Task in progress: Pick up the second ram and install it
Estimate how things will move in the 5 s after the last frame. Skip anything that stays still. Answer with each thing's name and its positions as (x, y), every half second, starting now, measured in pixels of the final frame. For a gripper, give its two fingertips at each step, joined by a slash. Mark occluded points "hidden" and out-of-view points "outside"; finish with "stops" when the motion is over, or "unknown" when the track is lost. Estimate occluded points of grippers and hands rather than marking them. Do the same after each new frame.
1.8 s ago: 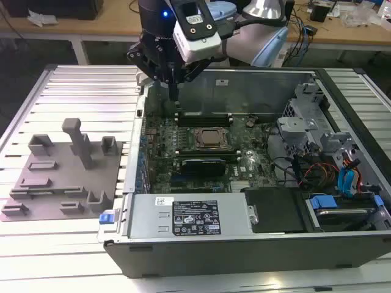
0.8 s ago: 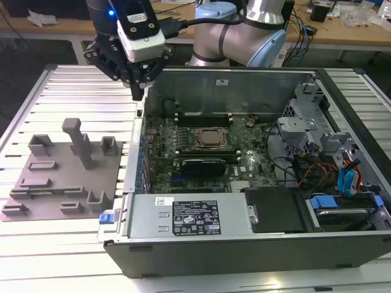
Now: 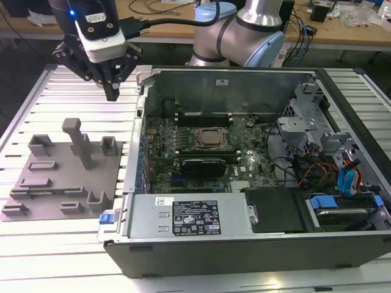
gripper: (115, 99)/(115, 99) (103, 99)/(103, 99) (88, 99)/(88, 99) (77, 100)/(77, 100) (60, 100)/(60, 100) (50, 101)/(50, 101) (39, 107)/(39, 107) (26, 110)/(26, 110) (8, 112)/(8, 112) (4, 113)/(4, 113) (4, 113)/(4, 113)

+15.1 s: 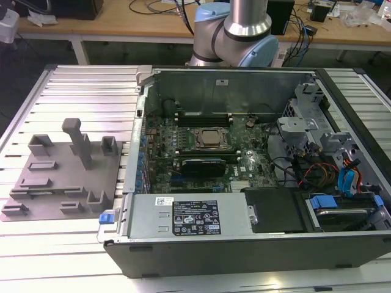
gripper: outside outside outside outside outside outside outside (8, 111)/(2, 121) (15, 115)/(10, 125) (19, 118)/(14, 128) (21, 119)/(16, 129)

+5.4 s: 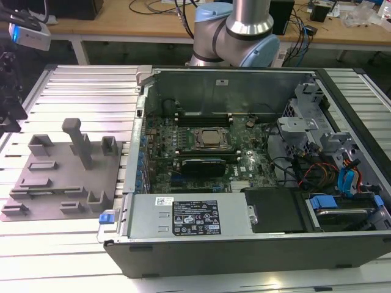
gripper: (23, 120)/(18, 130) (24, 121)/(19, 131) (25, 122)/(21, 132) (26, 123)/(22, 133) (28, 125)/(23, 135) (29, 128)/(24, 138) (31, 130)/(26, 140) (32, 132)/(28, 142) (33, 135)/(29, 145) (35, 136)/(30, 146) (36, 139)/(32, 149)

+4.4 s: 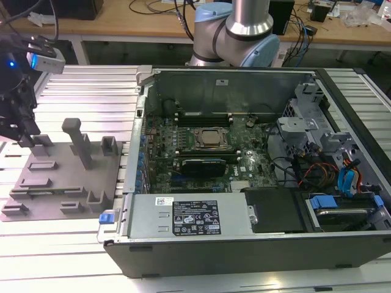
gripper: (34, 136)/(30, 146) (36, 138)/(32, 148) (38, 141)/(34, 151) (38, 143)/(35, 153) (39, 144)/(36, 154) (41, 146)/(37, 156) (42, 148)/(38, 158) (43, 150)/(39, 160) (44, 152)/(41, 162) (45, 154)/(42, 164) (47, 156)/(43, 166)

